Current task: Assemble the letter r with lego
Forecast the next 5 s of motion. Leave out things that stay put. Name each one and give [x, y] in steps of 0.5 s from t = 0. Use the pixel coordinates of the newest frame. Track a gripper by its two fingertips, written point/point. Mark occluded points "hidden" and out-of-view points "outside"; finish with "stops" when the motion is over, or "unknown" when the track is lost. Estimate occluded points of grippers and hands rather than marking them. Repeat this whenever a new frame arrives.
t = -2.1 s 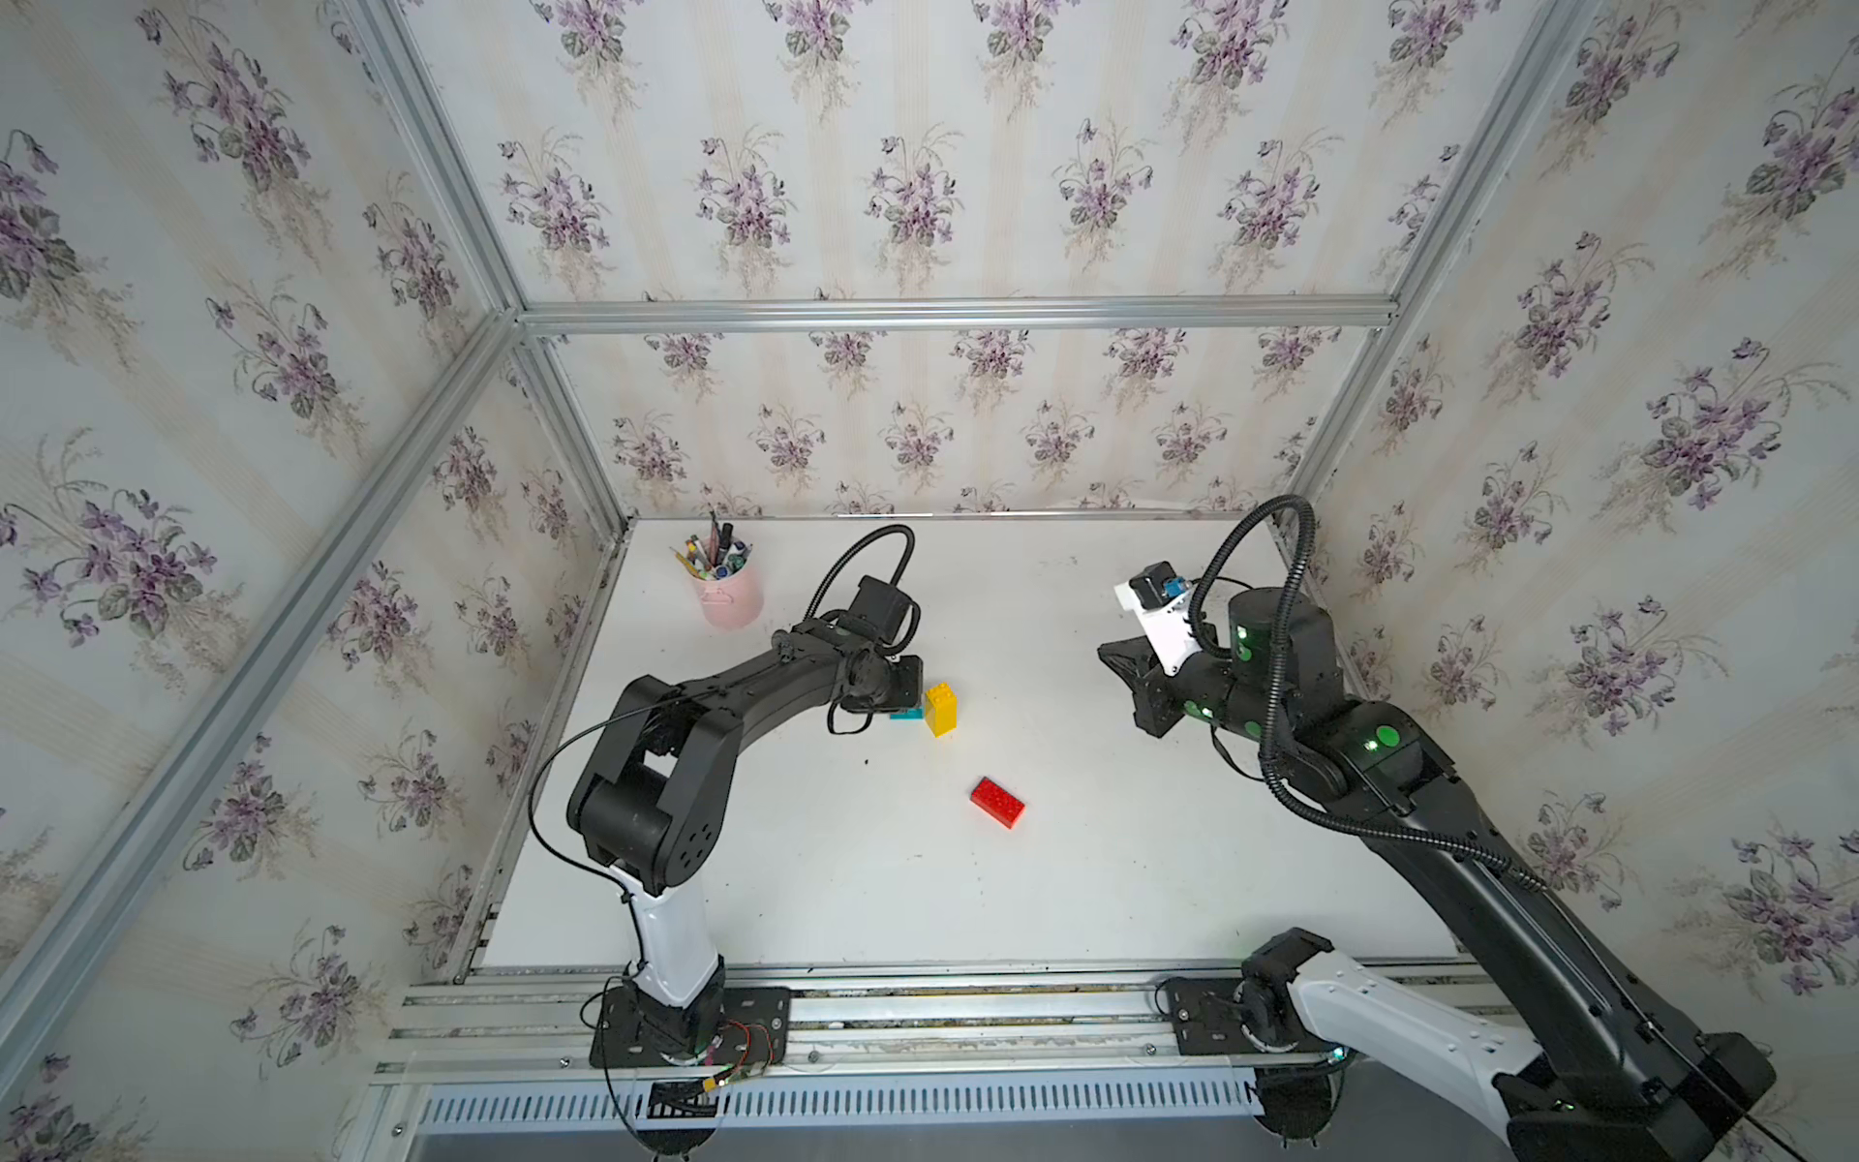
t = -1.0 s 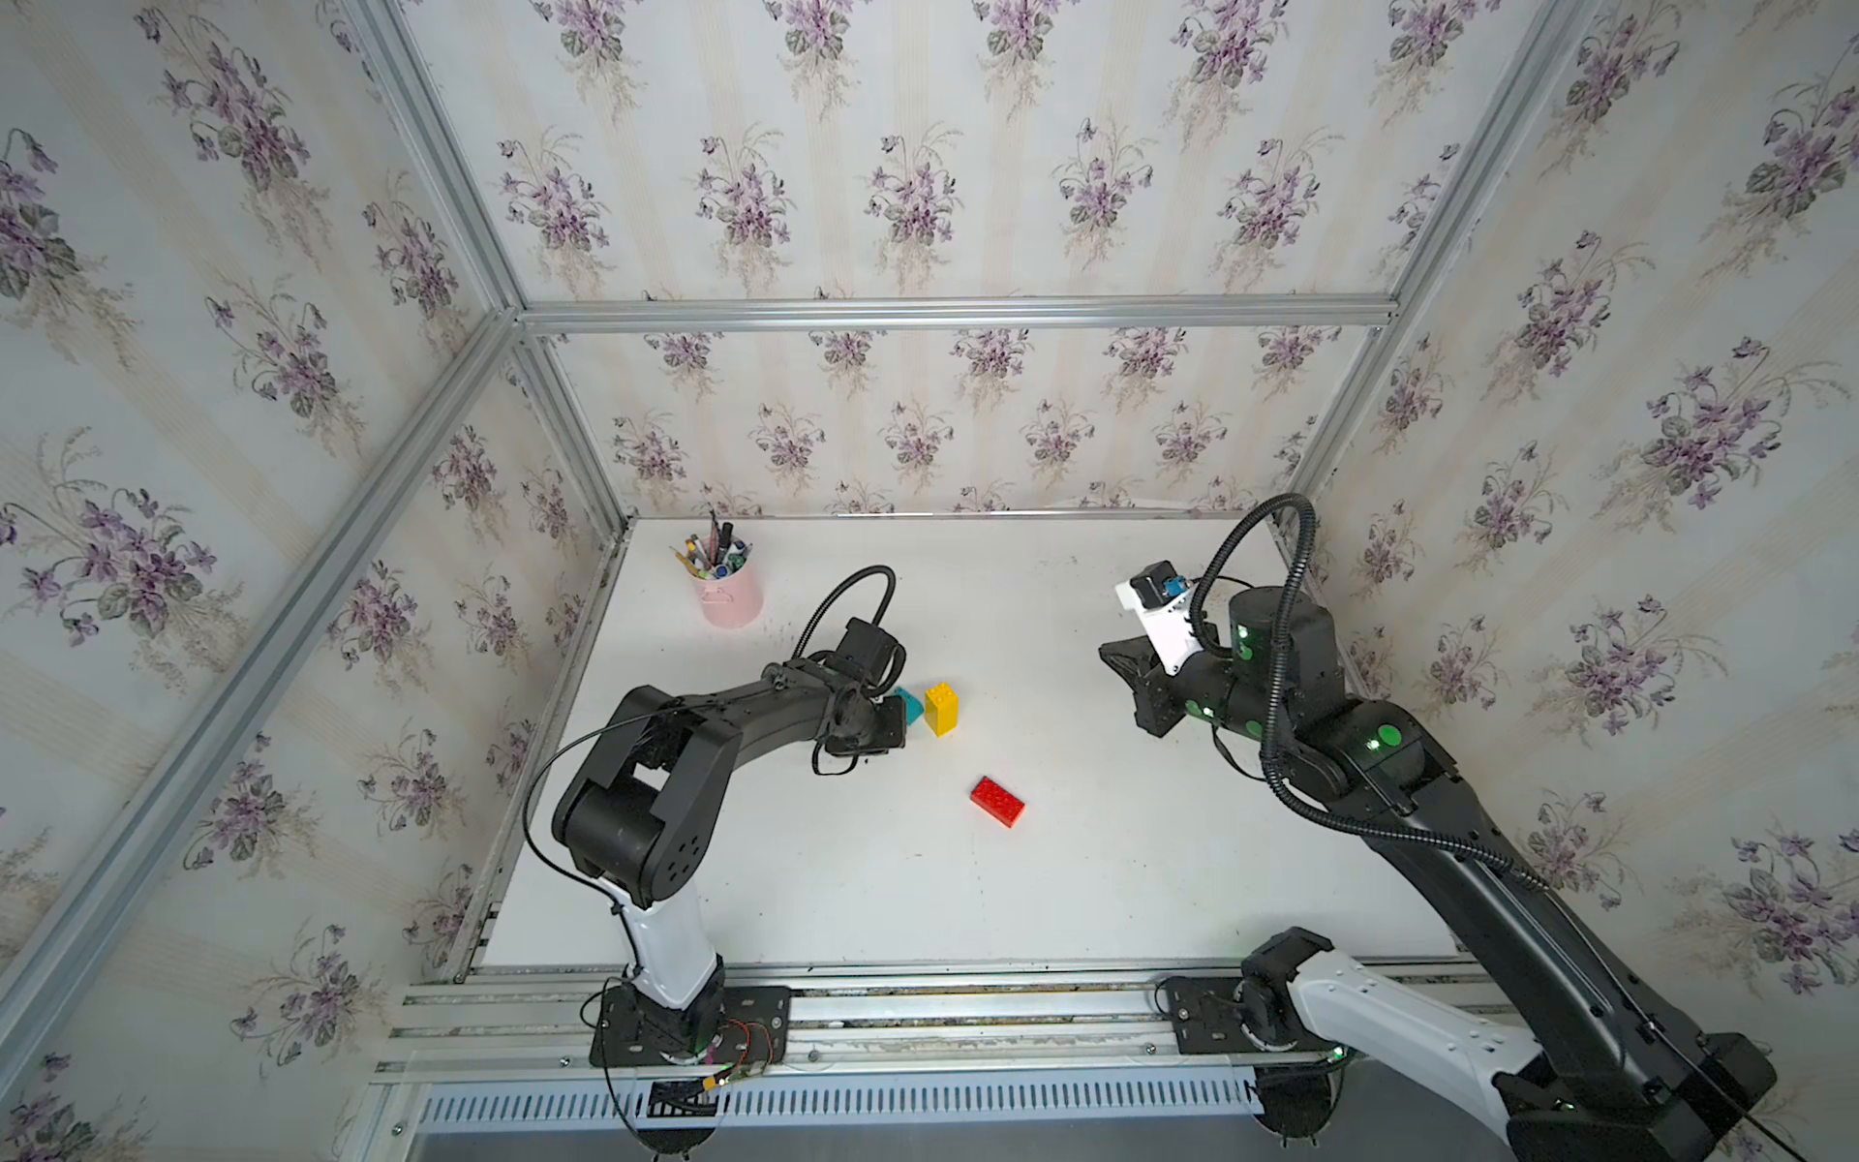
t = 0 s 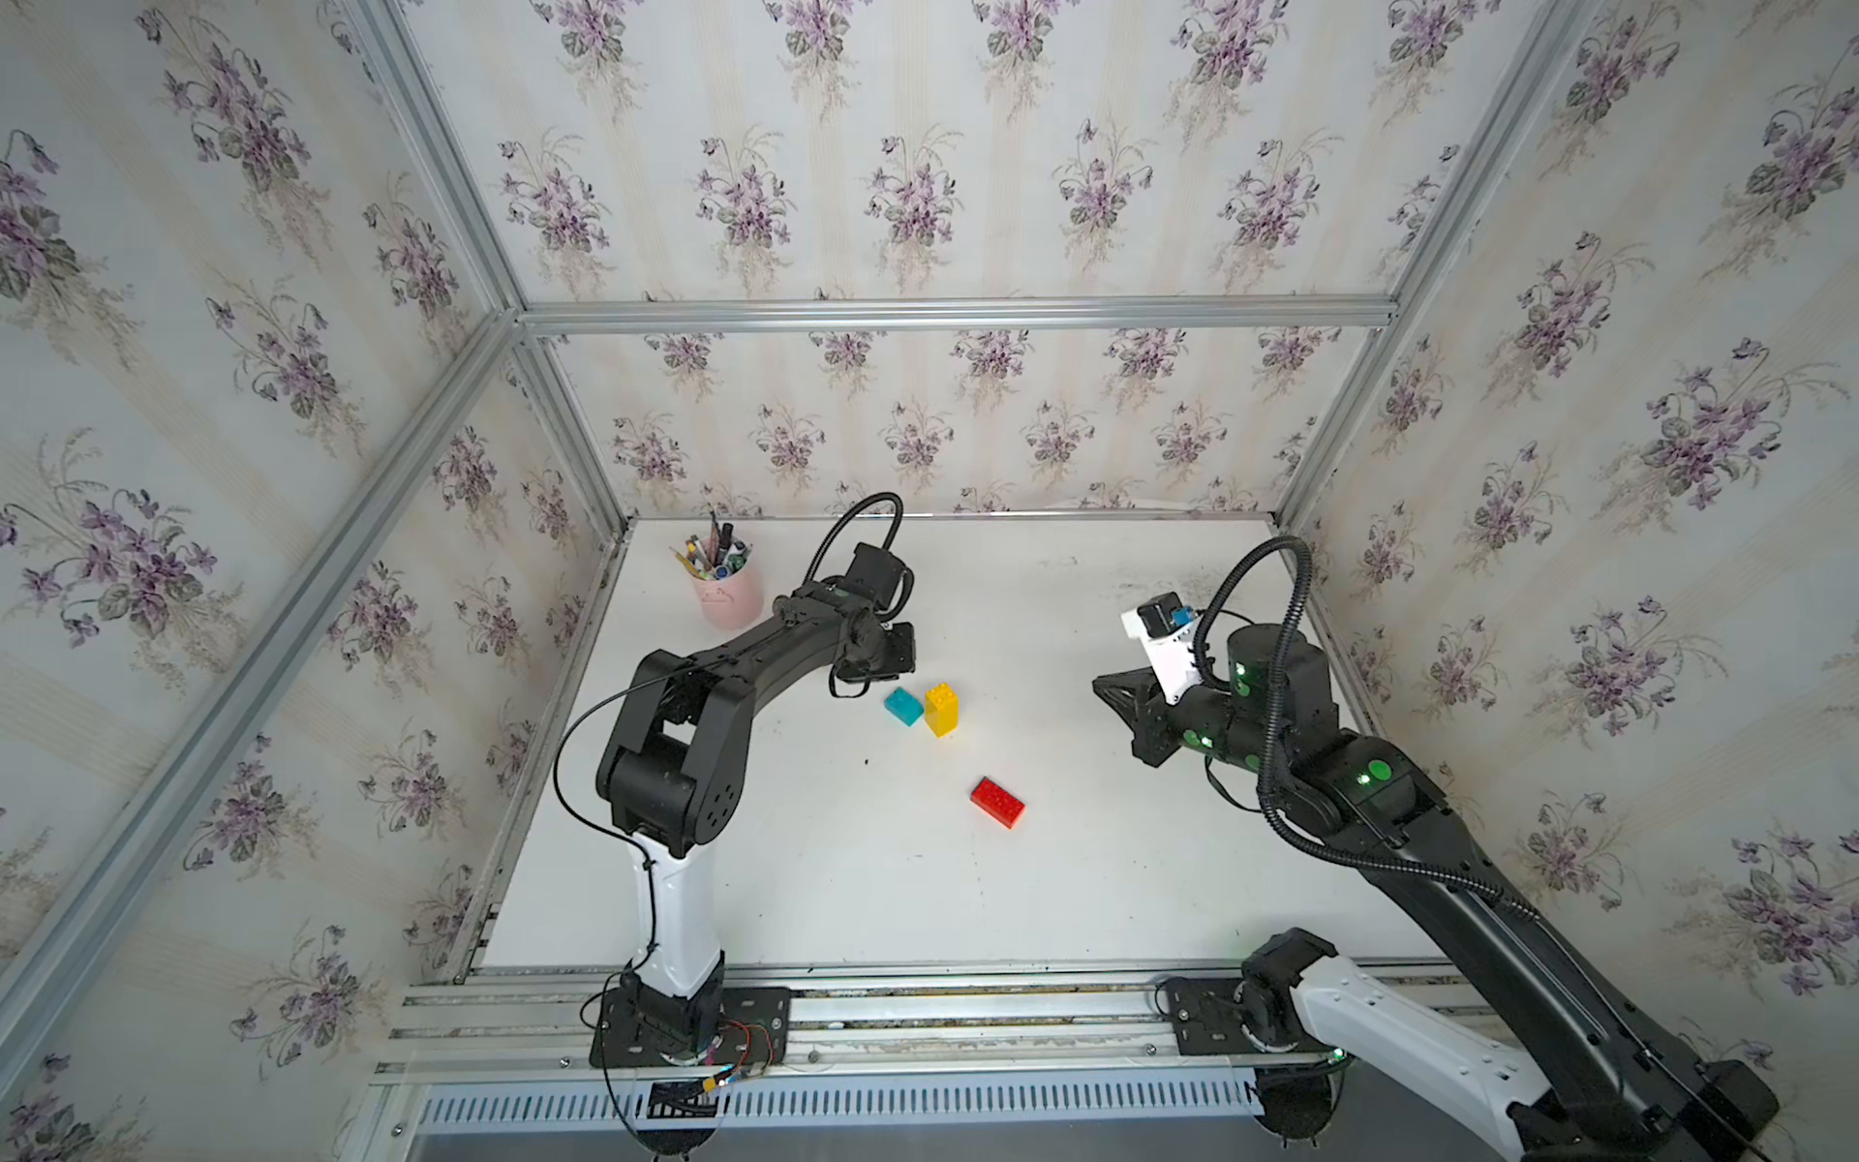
teal lego brick: [903, 706] [895, 723] [886, 749] [880, 770] stops
red lego brick: [996, 802] [996, 802] [996, 802] [996, 802] [996, 802] hidden [993, 799] [933, 771] [874, 755] stops
robot's left gripper: [897, 668]/[899, 668] [906, 693]/[907, 693] [888, 727]/[889, 727] [879, 752]/[880, 752] [817, 717]/[841, 711] [787, 743]/[811, 736] [781, 746]/[806, 738] [777, 753]/[801, 745] [755, 761]/[779, 751] stops
robot's right gripper: [1095, 685]/[1099, 682] [1094, 687]/[1098, 684] [1090, 689]/[1093, 687] [1058, 745]/[1065, 739] [993, 814]/[1018, 793] [980, 806]/[1007, 779] [991, 813]/[1009, 794] [945, 779]/[959, 762] [863, 753]/[874, 735] stops

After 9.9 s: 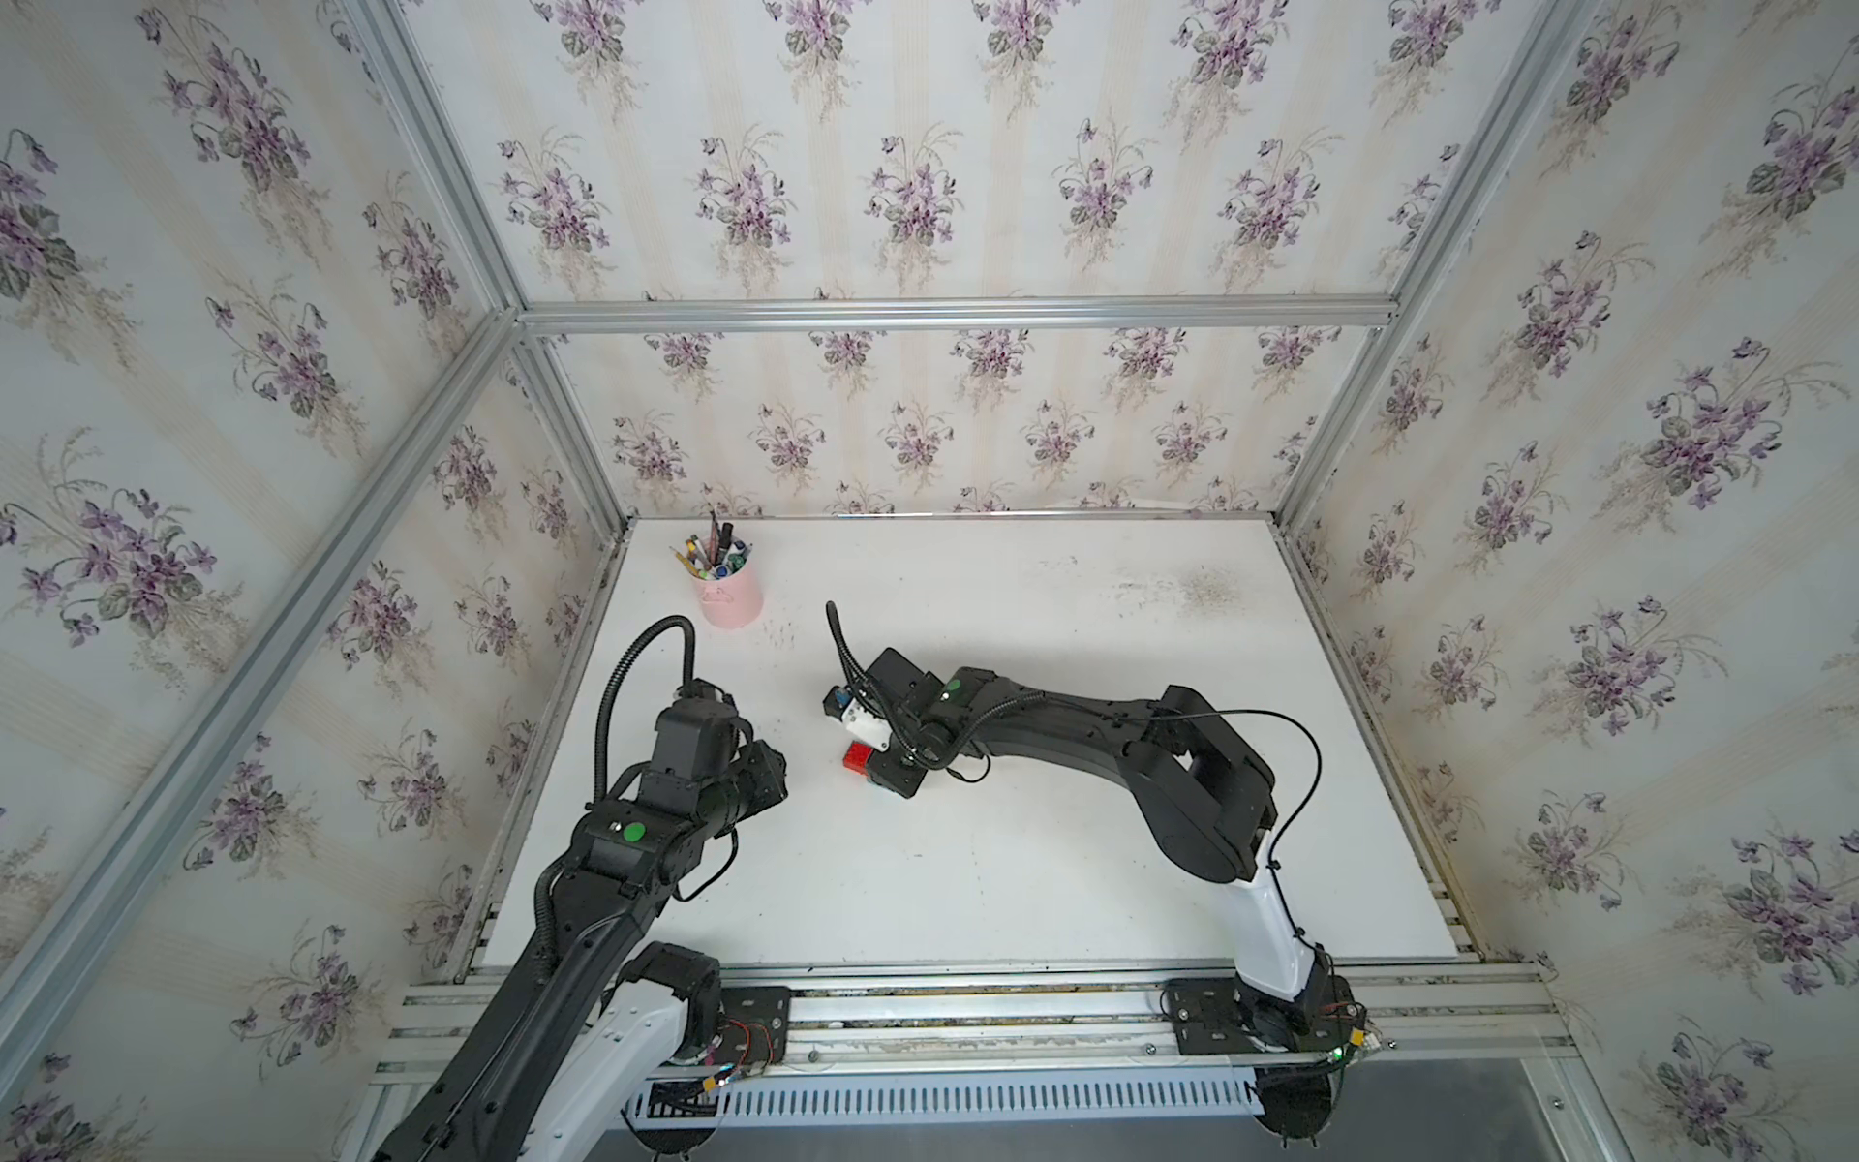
teal lego brick: [883, 773] [883, 773] [881, 750] [956, 696] [992, 704] [988, 706] [961, 718] hidden hidden hidden hidden
red lego brick: [869, 761] [869, 761] [866, 736] [942, 677] [978, 684] [973, 683] [947, 691] stops
robot's left gripper: [759, 771]/[783, 760] [759, 771]/[782, 760] [759, 768]/[783, 757] [776, 716]/[807, 704] [838, 690]/[865, 678] [866, 673]/[890, 663] [870, 665]/[892, 654] [877, 664]/[899, 653] [893, 671]/[912, 663] [903, 674]/[921, 667] [911, 681]/[929, 674]
robot's right gripper: [877, 779]/[890, 756] [878, 780]/[889, 761] [878, 774]/[889, 755] [945, 696]/[958, 677] [1000, 717]/[1012, 697] [980, 704]/[995, 688] [952, 714]/[969, 701] stops

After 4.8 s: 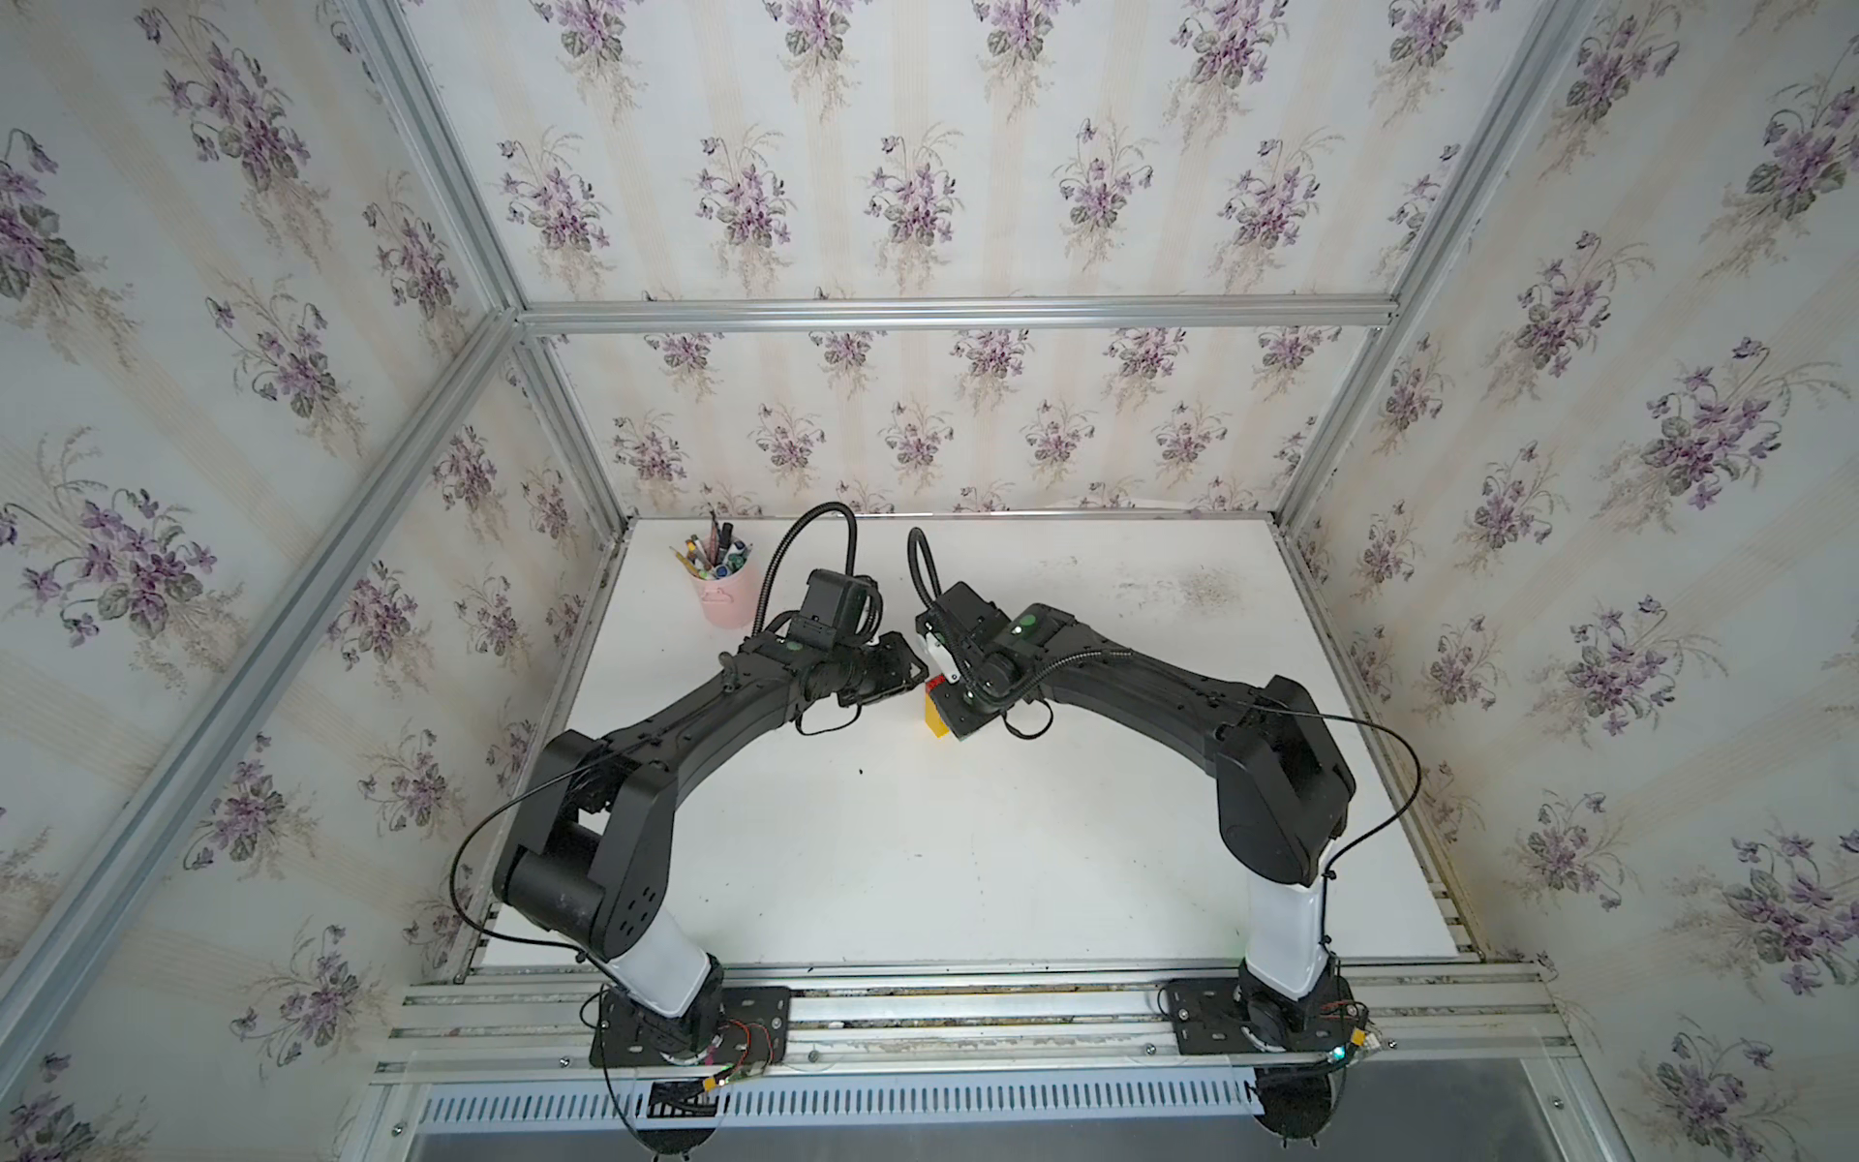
teal lego brick: hidden hidden hidden hidden hidden hidden hidden hidden [970, 703] [975, 717] [957, 742]
robot's left gripper: [909, 678]/[927, 672] [915, 683]/[933, 677] [920, 687]/[938, 681] [923, 686]/[937, 681] [928, 683]/[937, 680] [929, 682]/[937, 680] [929, 684]/[938, 681] [894, 701]/[940, 688] [874, 697]/[927, 682] [848, 694]/[902, 677] [839, 704]/[894, 685]

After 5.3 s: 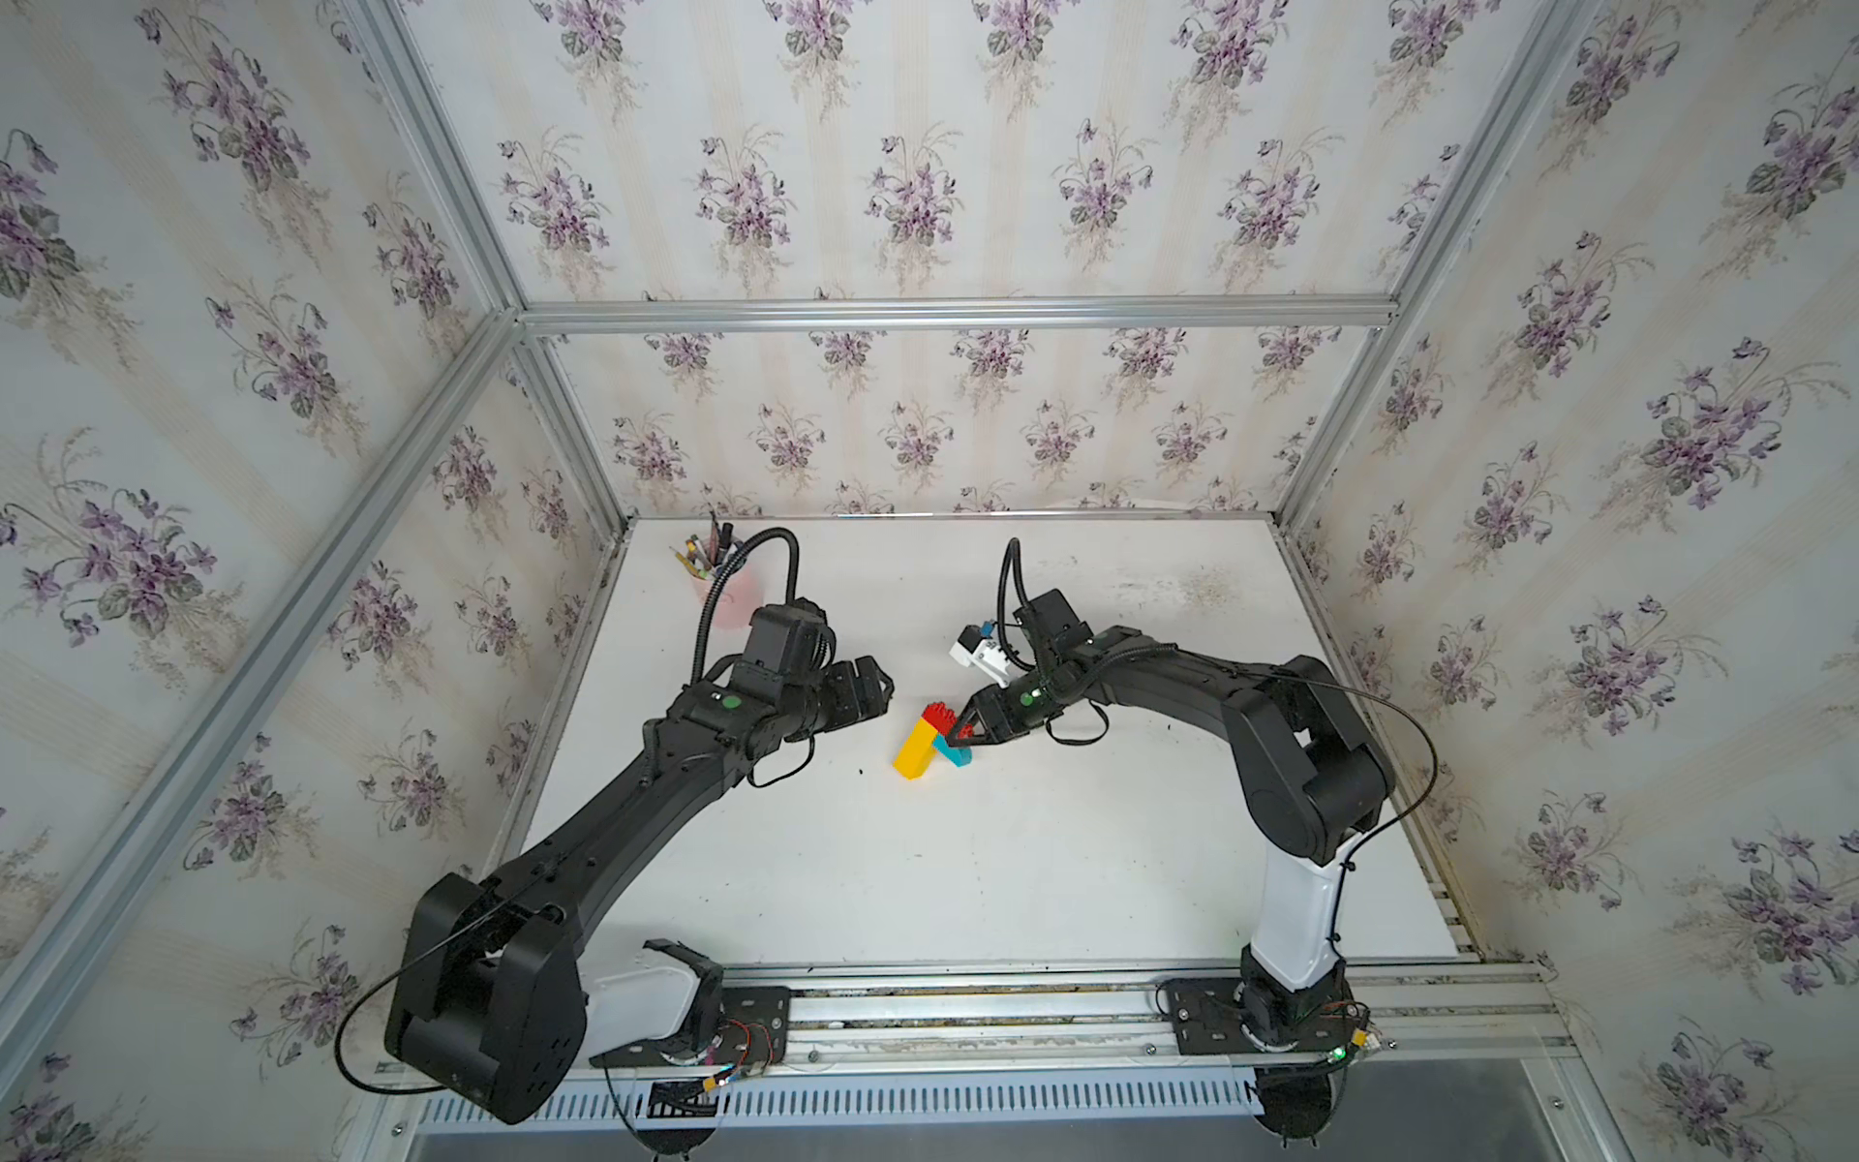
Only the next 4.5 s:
robot's left gripper: [836, 704]/[891, 685] [831, 708]/[887, 689] [831, 710]/[887, 691] [801, 698]/[863, 679] [678, 718]/[755, 700] [688, 680]/[760, 674] [696, 676]/[766, 670] stops
robot's right gripper: [949, 741]/[962, 737] [962, 733]/[978, 731] [958, 732]/[978, 730] [1001, 693]/[1032, 686] [1154, 673]/[1230, 676] [1281, 681]/[1360, 717] [1276, 683]/[1356, 714] [1189, 672]/[1265, 684] [1175, 657]/[1247, 663] [1174, 661]/[1245, 667]

